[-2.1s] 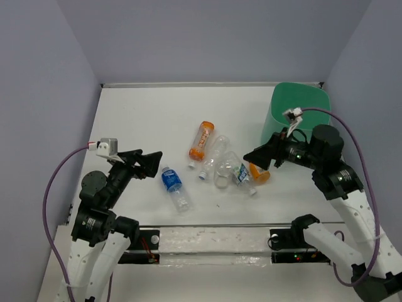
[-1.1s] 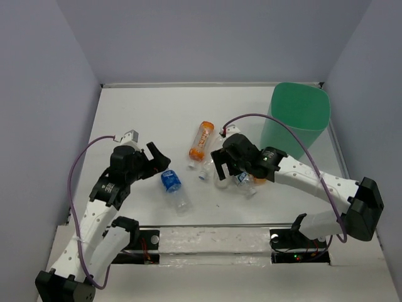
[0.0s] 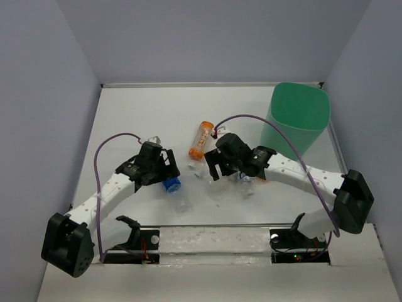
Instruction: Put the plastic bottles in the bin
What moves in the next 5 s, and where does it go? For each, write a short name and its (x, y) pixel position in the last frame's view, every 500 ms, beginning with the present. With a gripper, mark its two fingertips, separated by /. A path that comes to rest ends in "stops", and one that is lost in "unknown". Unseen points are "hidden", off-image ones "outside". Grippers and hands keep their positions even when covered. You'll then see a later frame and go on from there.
clear bottle with blue label: (175, 189) (175, 189) (175, 189) (175, 189) (175, 189) (175, 189) (175, 190) (175, 191) (174, 191) (178, 178) (193, 148)
clear wide-mouth jar: (220, 177) (216, 178) (214, 177) (215, 177) (217, 179) (218, 176) (247, 130) (307, 81) hidden hidden hidden
clear unlabelled bottle: (212, 155) (213, 155) (214, 155) (215, 155) (215, 155) (214, 155) (215, 156) (219, 157) (221, 159) stops
robot's left gripper: (160, 179)/(179, 173) (159, 178)/(178, 173) (157, 175)/(177, 171) (156, 166)/(176, 162) (161, 161)/(180, 158) (158, 169)/(177, 165) (155, 177)/(175, 170) (158, 179)/(178, 173) (159, 181)/(177, 175) (160, 163)/(174, 158) (185, 135)/(198, 133)
robot's right gripper: (211, 173)/(228, 164) (210, 181)/(228, 169) (213, 182)/(231, 184) (207, 177)/(223, 186) (206, 174)/(220, 184) (212, 181)/(223, 187) (240, 104)/(256, 107) (301, 89)/(319, 95) (286, 100)/(308, 104) (240, 149)/(253, 144) (201, 171)/(212, 161)

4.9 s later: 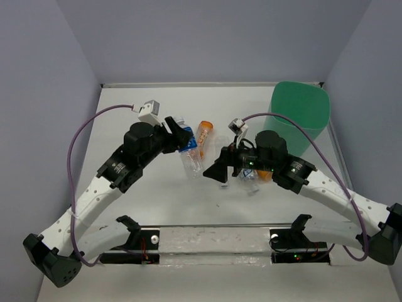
clear bottle with blue label: (189, 150) (207, 142) (238, 109) (305, 81) (293, 110) (289, 125) hidden (289, 125) stops
clear unlabelled bottle: (223, 160) (222, 160) (222, 160) (222, 160) (223, 160) (221, 160) (215, 160) (226, 152) (235, 153) (268, 111) (299, 101)
robot's left gripper: (178, 136)/(192, 133) (198, 130)/(210, 129) (186, 137)/(204, 136) (202, 163)/(221, 164) (208, 164)/(228, 165) (211, 163)/(228, 164) (209, 165)/(224, 167) (218, 155)/(232, 159) (227, 160)/(239, 167) (218, 158)/(235, 166) (185, 155)/(207, 155)
robot's right gripper: (203, 172)/(214, 161) (198, 164)/(207, 156) (226, 127)/(234, 125) (294, 91)/(305, 95) (292, 95)/(315, 103) (278, 107)/(298, 110) (256, 129)/(273, 129) (234, 143)/(246, 143) (230, 140)/(235, 140) (257, 100)/(263, 101) (318, 72)/(329, 78)

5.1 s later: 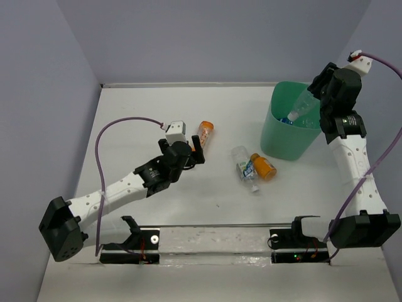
clear unlabelled bottle: (307, 101) (304, 120) (304, 120) hidden (304, 120) (304, 120) (304, 120) (304, 120) hidden (301, 115) (301, 115)
tall bottle with orange label: (201, 143) (201, 143) (201, 142) (209, 138) (228, 144) (241, 133) (307, 97) (301, 111) (308, 116) (311, 116) (311, 116)
robot's left gripper: (180, 150)/(201, 149) (187, 145)/(207, 145) (190, 148)/(204, 149) (202, 143)/(215, 145) (220, 154)/(230, 159) (218, 153)/(232, 159) (200, 154)/(215, 161) (175, 150)/(195, 156) (165, 148)/(187, 152) (161, 146)/(182, 148) (161, 146)/(183, 150)
robot's right gripper: (319, 77)/(329, 82) (308, 79)/(332, 89) (280, 102)/(299, 105) (223, 134)/(238, 131) (216, 132)/(228, 131) (235, 112)/(246, 113) (321, 67)/(336, 74) (300, 82)/(325, 88) (253, 124)/(273, 122) (233, 159)/(251, 155) (234, 162)/(247, 159)

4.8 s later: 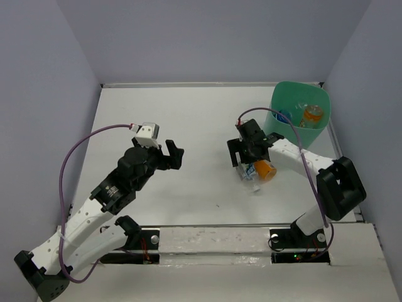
clear bottle with blue-green label: (246, 168) (244, 165) (280, 90) hidden hidden hidden (286, 112) (286, 112) hidden (284, 113) (282, 110)
small orange juice bottle: (264, 167) (264, 167) (264, 167) (264, 167) (264, 167) (264, 167) (260, 167) (256, 155) (272, 101) (295, 111) (294, 119)
robot's left gripper: (161, 146)/(183, 149) (161, 146)/(182, 149) (161, 145)/(182, 148) (161, 145)/(182, 149) (159, 143)/(180, 147) (157, 142)/(178, 145) (157, 142)/(178, 144) (156, 141)/(177, 144) (156, 141)/(177, 144) (154, 140)/(175, 144) (147, 138)/(168, 143)
robot's right gripper: (233, 164)/(251, 159) (234, 158)/(244, 155) (275, 76)/(290, 77) (302, 78)/(325, 85) (255, 126)/(260, 125) (248, 164)/(268, 160) (252, 168)/(267, 163) (245, 167)/(257, 164) (265, 104)/(281, 104) (293, 97)/(318, 103) (296, 125)/(320, 124)

